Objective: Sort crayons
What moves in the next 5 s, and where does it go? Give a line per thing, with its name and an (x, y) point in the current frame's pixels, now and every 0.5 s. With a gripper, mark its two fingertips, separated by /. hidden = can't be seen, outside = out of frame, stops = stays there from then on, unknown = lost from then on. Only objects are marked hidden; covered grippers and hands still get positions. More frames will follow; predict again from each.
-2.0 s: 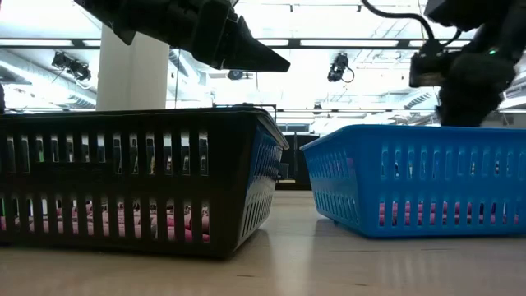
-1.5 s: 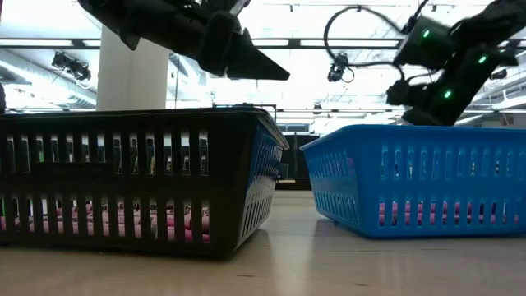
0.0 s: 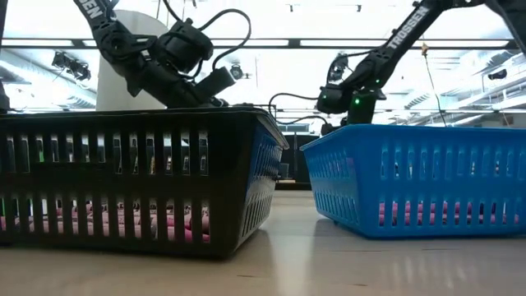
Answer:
robot's right gripper: (344, 177)/(350, 176) (346, 182)/(359, 179) (338, 185)/(351, 180) (337, 185)/(350, 181) (338, 185)/(351, 181) (347, 186)/(359, 181) (346, 188)/(359, 184) (349, 189)/(360, 186) (350, 181)/(358, 176) (353, 182)/(360, 180) (358, 190)/(365, 188)

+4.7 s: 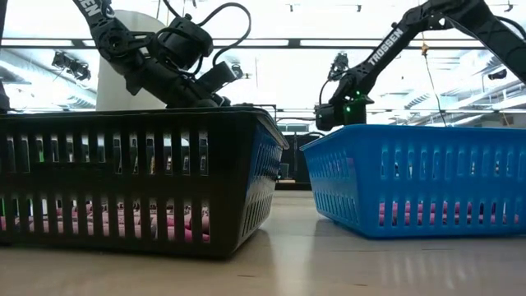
pink crayon: hidden hidden hidden hidden hidden hidden hidden hidden (416, 101) (409, 83) (421, 120)
robot's left gripper: (253, 142)/(251, 146) (253, 142)/(252, 146) (253, 142)/(252, 146) (245, 145)/(242, 149) (225, 160)/(222, 163) (204, 161)/(197, 162) (191, 160)/(172, 168) (197, 152)/(180, 166) (207, 145)/(196, 157) (207, 146)/(201, 154) (218, 136)/(212, 142)
robot's right gripper: (353, 184)/(360, 182) (360, 190)/(366, 189) (361, 190)/(363, 190) (362, 187)/(363, 187) (347, 162)/(347, 163) (344, 139)/(344, 140) (367, 135)/(367, 136) (407, 122)/(405, 123) (446, 95)/(440, 99) (430, 89)/(425, 93) (447, 126)/(440, 129)

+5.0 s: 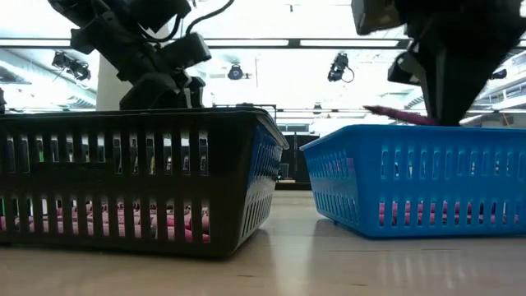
robot's left gripper: (218, 136)/(212, 142) (236, 107)/(229, 110) (253, 68)/(250, 63) outside (201, 26)/(193, 13) (156, 23)/(148, 7) (148, 60)/(140, 45) (140, 52)/(131, 37) (141, 52)/(134, 40) stops
robot's right gripper: (447, 126)/(440, 129) (435, 133)/(424, 137) (321, 91)/(317, 94) (329, 72)/(326, 79) (367, 62)/(364, 71) (388, 54)/(385, 62) (387, 66)/(386, 73) (396, 65)/(394, 72) (416, 105)/(410, 112) stops

